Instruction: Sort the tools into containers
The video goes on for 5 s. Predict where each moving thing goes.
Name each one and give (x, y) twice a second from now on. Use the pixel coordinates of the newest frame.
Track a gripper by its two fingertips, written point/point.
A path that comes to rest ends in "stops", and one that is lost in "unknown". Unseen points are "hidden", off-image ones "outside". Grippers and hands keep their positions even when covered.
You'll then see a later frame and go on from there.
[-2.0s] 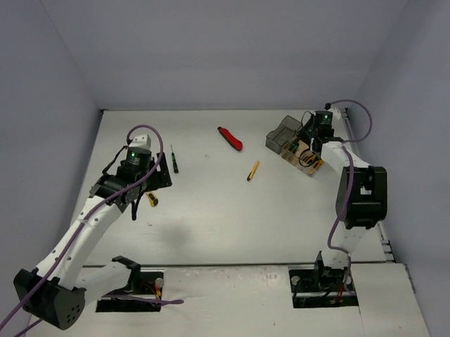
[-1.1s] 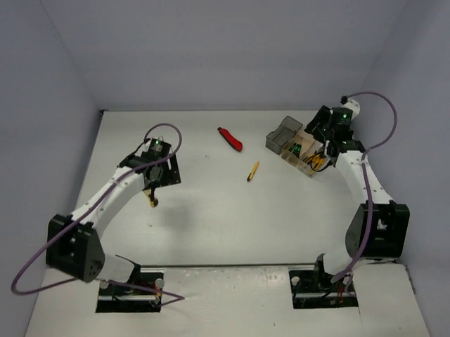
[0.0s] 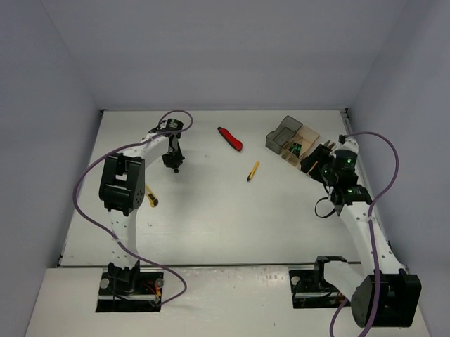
thin green and black screwdriver: (175, 162) (212, 171) (227, 169) (228, 176) (261, 156) hidden hidden hidden hidden (300, 146) (300, 146)
robot's left gripper: (176, 167)/(177, 167) (206, 174)/(207, 174) (223, 185)/(225, 185) (226, 185)/(227, 186) (197, 176)/(212, 177) (130, 164)/(153, 160) (133, 181)/(155, 178) stops
robot's right gripper: (302, 163)/(313, 168) (263, 167)/(274, 169) (229, 177)/(239, 177) (224, 175)/(225, 175) (251, 155)/(253, 156) (304, 131)/(305, 132) (294, 143)/(302, 148) (266, 142)/(279, 146) (255, 171)/(265, 174) (252, 170)/(257, 171) (253, 167)/(255, 167)

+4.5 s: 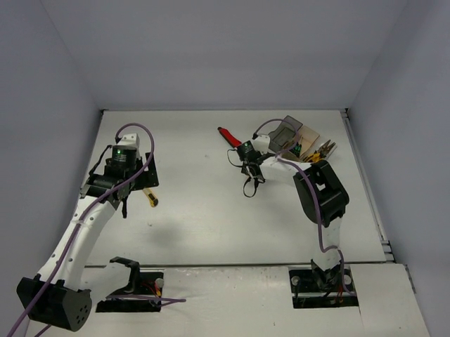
slim yellow utility knife: hidden hidden (285, 127) (282, 135) stops
wide yellow and black utility knife: (149, 193) (149, 193) (149, 193) (149, 193) (149, 193) (149, 193) (160, 193) (180, 192) (201, 184) (211, 184) (212, 185)
robot's left gripper: (132, 181)/(154, 178) (132, 181)/(154, 178) (131, 182)/(153, 179) (129, 187)/(151, 182) (133, 201)/(152, 192) (142, 200)/(158, 192) (152, 193)/(157, 190) (167, 193)/(169, 192) (201, 185)/(203, 185) (209, 187)/(212, 187) (211, 188)/(214, 188)
robot's right gripper: (252, 170)/(257, 171) (254, 165)/(255, 166) (290, 117)/(291, 118) (282, 132)/(288, 135) (285, 134)/(293, 137) (283, 167)/(291, 169) (280, 173)/(289, 175) (262, 178)/(271, 178) (236, 178)/(244, 177) (215, 174)/(223, 174) (211, 177)/(212, 177)

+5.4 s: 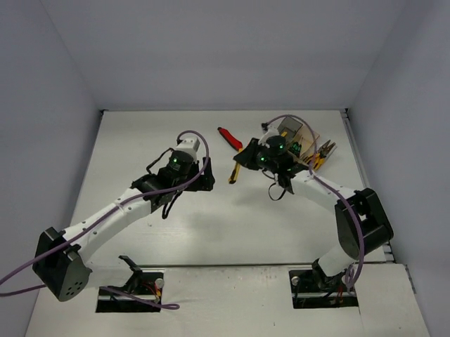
wide yellow and black utility knife: (236, 166) (288, 122) (287, 133) (286, 137) hidden (286, 137) stops
red utility knife: (231, 139) (231, 139) (231, 139) (231, 139) (231, 139) (230, 139) (233, 151) (248, 184) (255, 199) (253, 200) (251, 199)
robot's left gripper: (193, 178)/(211, 179) (132, 165)/(152, 160) (131, 179)/(151, 174) (132, 179)/(152, 174) (133, 179)/(153, 174) (133, 179)/(153, 174) (134, 179)/(154, 174) stops
robot's right gripper: (236, 158)/(237, 158) (288, 115)/(289, 115) (284, 126)/(289, 129) (262, 123)/(274, 124) (234, 135)/(247, 130) (225, 144)/(236, 140) (229, 150)/(235, 148) (248, 195)/(254, 194) (248, 193)/(261, 191) (250, 197)/(261, 195) (248, 196)/(253, 195)

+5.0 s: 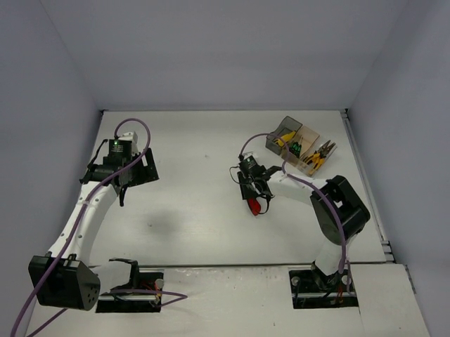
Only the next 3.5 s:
red utility knife: (251, 199) (278, 142) (285, 125) (280, 131) stops
robot's left gripper: (137, 180)/(156, 176) (137, 180)/(156, 176) (135, 180)/(154, 175) (134, 180)/(153, 174) (132, 179)/(151, 173) (126, 175)/(146, 170) (120, 174)/(141, 170) (118, 183)/(139, 179)
robot's right gripper: (248, 195)/(253, 194) (266, 129)/(272, 130) (285, 120)/(289, 123) (280, 126)/(285, 129) (287, 115)/(302, 123) (319, 145)/(346, 154) (321, 176)/(347, 182) (323, 178)/(349, 184)

